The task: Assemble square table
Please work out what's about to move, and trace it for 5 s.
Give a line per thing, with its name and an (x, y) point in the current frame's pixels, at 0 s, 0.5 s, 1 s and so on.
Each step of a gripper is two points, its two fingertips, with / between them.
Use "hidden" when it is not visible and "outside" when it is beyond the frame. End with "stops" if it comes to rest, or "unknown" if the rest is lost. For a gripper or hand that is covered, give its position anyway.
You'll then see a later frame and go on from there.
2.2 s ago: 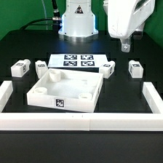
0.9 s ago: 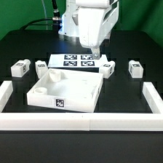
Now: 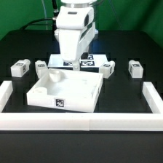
white square tabletop: (68, 89) (68, 89) (68, 89) (69, 89) (70, 90) (72, 91) (81, 95) (99, 99) (110, 100) (115, 100) (118, 100)
gripper: (78, 70)/(84, 60) (78, 82)/(84, 71) (79, 82)/(84, 74) (81, 79)/(82, 78) (81, 79)/(82, 78) (83, 80)/(83, 79) (85, 81)/(85, 80) (101, 87)/(101, 86) (118, 87)/(118, 86) (120, 89)/(118, 83) (120, 92)/(117, 80)

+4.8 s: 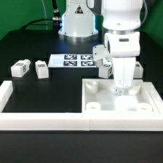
gripper: (120, 91)/(118, 81) (120, 92)/(117, 80) (127, 70)/(128, 60) (127, 67)/(132, 59) (124, 64)/(142, 58) (124, 63)/(145, 59) (130, 61)/(154, 61) (129, 61)/(151, 61) (128, 63)/(150, 62) (127, 64)/(148, 63) (128, 69)/(148, 68)

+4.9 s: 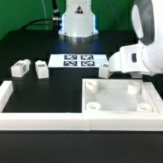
white table leg: (136, 69) (136, 69) (136, 69) (136, 68) (138, 60) (140, 53) (146, 44) (150, 42) (153, 47) (155, 54) (154, 62)
gripper: (128, 68)/(149, 67) (128, 72)/(149, 70) (132, 71)/(145, 71) (134, 71)/(143, 70) (134, 54)/(144, 53) (138, 56)/(148, 56) (142, 40)/(153, 39) (145, 40)/(156, 39) (149, 39)/(161, 37) (150, 49)/(162, 47) (150, 51)/(162, 49)

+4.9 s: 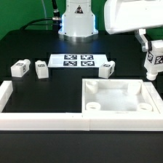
white table leg: (155, 59) (151, 73) (151, 79) (150, 85) (150, 90) (150, 92) stops
gripper: (151, 50)/(162, 48) (146, 66)/(158, 63) (146, 71)/(158, 68) (143, 79)/(156, 76) (145, 82)/(157, 80) (145, 84)/(157, 82) (145, 84)/(158, 82) (138, 86)/outside (138, 82)/outside (137, 80)/outside (139, 79)/outside

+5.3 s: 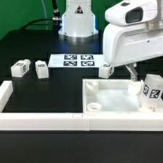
gripper: (140, 80)/outside (137, 82)/outside (142, 83)/outside (146, 82)/(159, 79) (145, 82)/(159, 80) (145, 81)/(159, 82) (145, 80)/(157, 83) (141, 78)/outside (138, 81)/outside (138, 84)/outside (138, 86)/(162, 78)

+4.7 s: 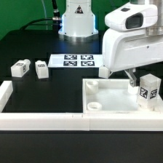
gripper: (138, 85)/outside (140, 86)/(160, 78) (145, 84)/(155, 80) (143, 83)/(156, 81) (141, 83)/(155, 84) (141, 82)/(154, 84) (133, 81)/(162, 85) (131, 85)/(162, 82) (137, 87)/(161, 80) (143, 87)/(159, 79) (146, 85)/(155, 81)

